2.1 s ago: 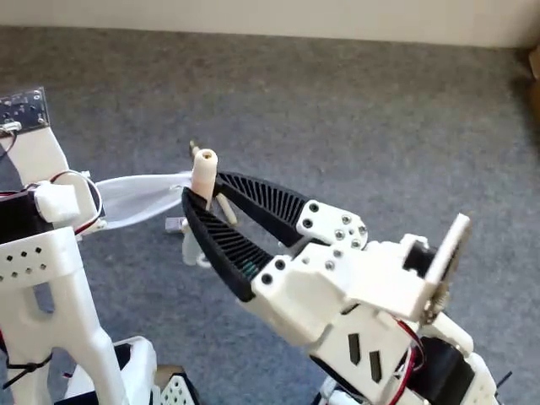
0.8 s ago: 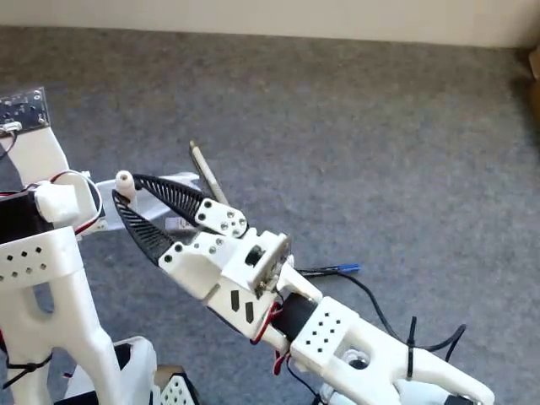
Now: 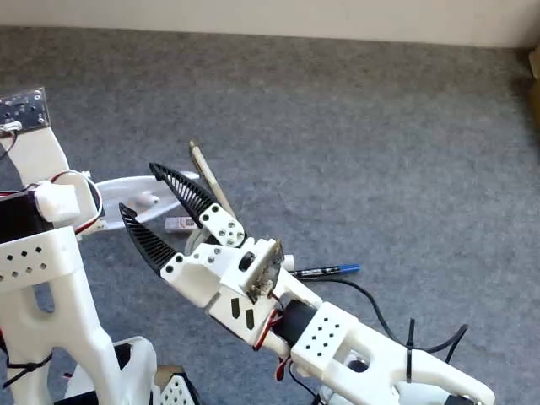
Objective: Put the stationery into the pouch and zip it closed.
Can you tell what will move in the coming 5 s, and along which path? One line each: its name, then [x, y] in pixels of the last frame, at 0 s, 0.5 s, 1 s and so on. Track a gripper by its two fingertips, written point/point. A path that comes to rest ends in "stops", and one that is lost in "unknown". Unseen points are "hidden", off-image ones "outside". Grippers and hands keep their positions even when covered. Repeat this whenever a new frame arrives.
white mesh zipper pouch: [139, 202] [111, 200] [86, 202] [78, 203] stops
pale pink pen: [142, 203] [112, 205] [88, 209] [79, 211] stops
white and gold pen: [213, 182] [213, 182] [213, 182] [213, 182] [213, 182] [213, 182] [213, 183] [227, 189] [245, 210] [245, 210] [249, 212]
left gripper: [89, 214]/[93, 206] [65, 217]/[64, 209] [43, 223]/[40, 214] [35, 225]/[31, 217] stops
right gripper: [121, 205]/[151, 165] [136, 221]/[165, 181] [156, 221]/[180, 191] [177, 205]/[203, 186] [192, 199]/[220, 182] [204, 203]/[230, 184] [213, 202]/[236, 185] [227, 203]/[243, 191] [242, 217]/[253, 207] [241, 215]/[252, 205] [239, 212]/[250, 202]

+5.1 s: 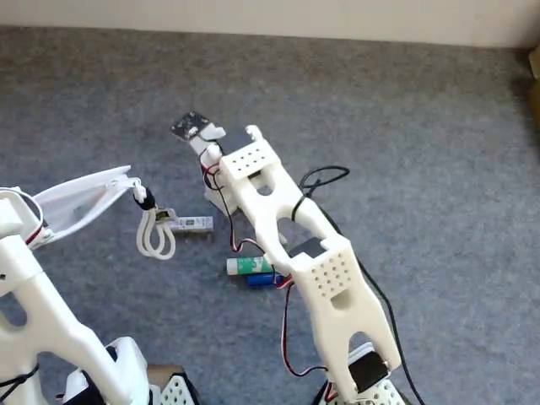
white and gold pen: [251, 213] [250, 212] [245, 212] [242, 202] [241, 199] [244, 203] [244, 208] [233, 221] [221, 233] [185, 207] [150, 181]
right gripper: [239, 212]/[250, 202] [238, 211]/[249, 200] [231, 208]/[242, 198] [224, 194]/[236, 184] [223, 191]/[235, 181] [223, 189]/[236, 179] [221, 191]/[237, 180] [213, 207]/[233, 195] [202, 229]/[227, 213] [169, 205]/[195, 189] [135, 181]/[162, 165]

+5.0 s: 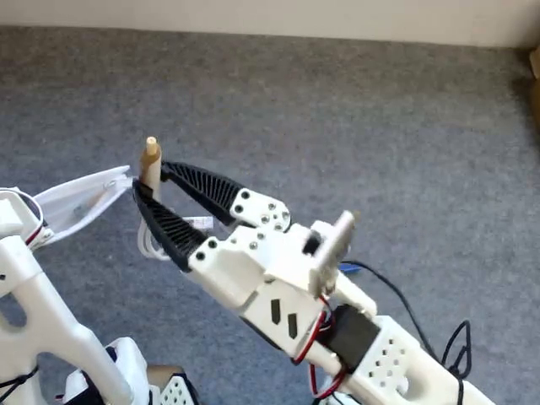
white and gold pen: [150, 181] [101, 175] [84, 185] [81, 180] [73, 177] [72, 189] [80, 200] [85, 208] stops
right gripper: [135, 181]/[162, 165] [86, 181]/[112, 164] [71, 192]/[93, 175] [66, 185]/[90, 169] [58, 181]/[81, 164] [55, 185]/[76, 164] [55, 180]/[82, 147] [79, 183]/[110, 146] [141, 198]/[171, 168] [197, 227]/[227, 202] [224, 261]/[252, 237]

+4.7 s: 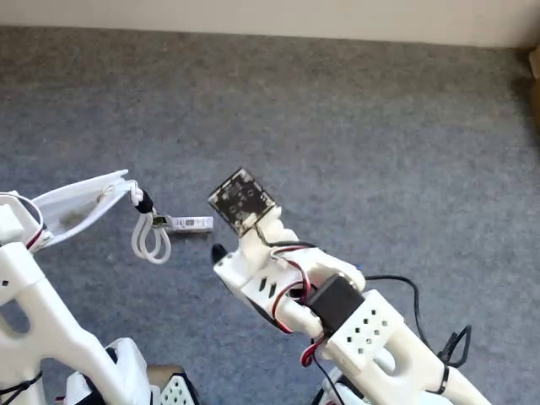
green and white glue stick: hidden [260, 265] hidden hidden hidden hidden hidden [221, 203] [165, 196] [127, 186] [90, 175]
blue and black marker: [303, 274] [303, 274] [303, 274] [302, 284] [301, 294] [300, 300] [300, 300] [300, 300] hidden hidden hidden
right gripper: [217, 246]/[246, 223] [229, 270]/[256, 246] [243, 283]/[262, 254] [245, 280]/[263, 256] [248, 277]/[263, 257] [248, 265]/[265, 250] [238, 226]/[261, 217] [197, 193]/[226, 187] [141, 192]/[171, 183] [104, 182]/[134, 171] [67, 171]/[97, 159]

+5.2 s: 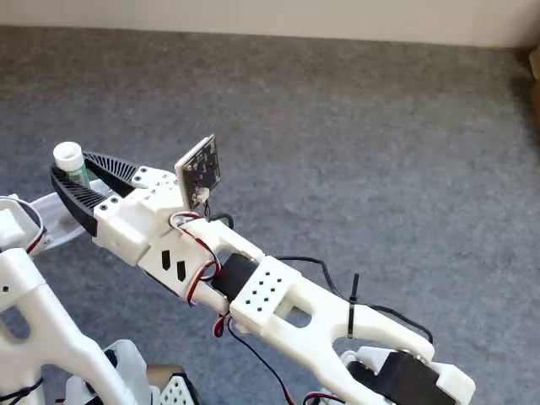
white mesh zipper pouch: [75, 211] [75, 211] [75, 210] [75, 211] [75, 211] [75, 211] [75, 211] [75, 209] [74, 205] stops
green and white glue stick: [75, 171] [69, 178] [64, 196] [57, 220] stops
eraser in lilac sleeve: hidden hidden [189, 224] [189, 224] hidden [189, 224] [189, 224] [188, 226] [186, 228] [183, 230] [215, 243]
right gripper: [52, 167]/[83, 154] [48, 174]/[76, 160] [45, 188]/[70, 167] [49, 189]/[69, 159] [104, 158]/[127, 138] [161, 131]/[189, 125] [189, 197]/[215, 185] [193, 244]/[208, 217] [192, 242]/[204, 219] [190, 240]/[200, 222] [222, 254]/[230, 236]

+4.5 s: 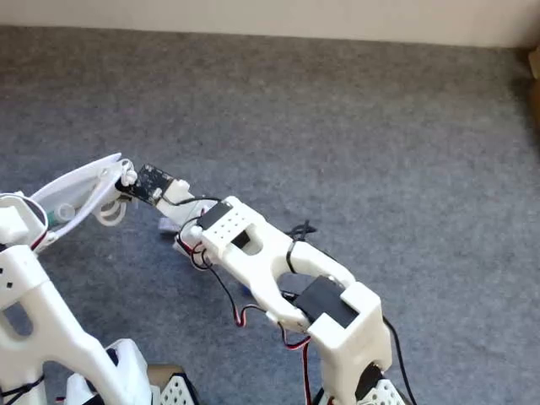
eraser in lilac sleeve: [183, 230] [215, 243] [245, 256] [245, 255] hidden hidden hidden hidden [204, 256] [184, 236] [164, 214]
right gripper: [190, 240]/[200, 222] [222, 254]/[230, 236] [251, 266]/[257, 249] [242, 262]/[250, 246] [230, 260]/[240, 245] [228, 260]/[239, 246] [226, 261]/[238, 247] [215, 258]/[228, 246] [190, 249]/[206, 238] [167, 227]/[187, 217] [147, 206]/[169, 195]

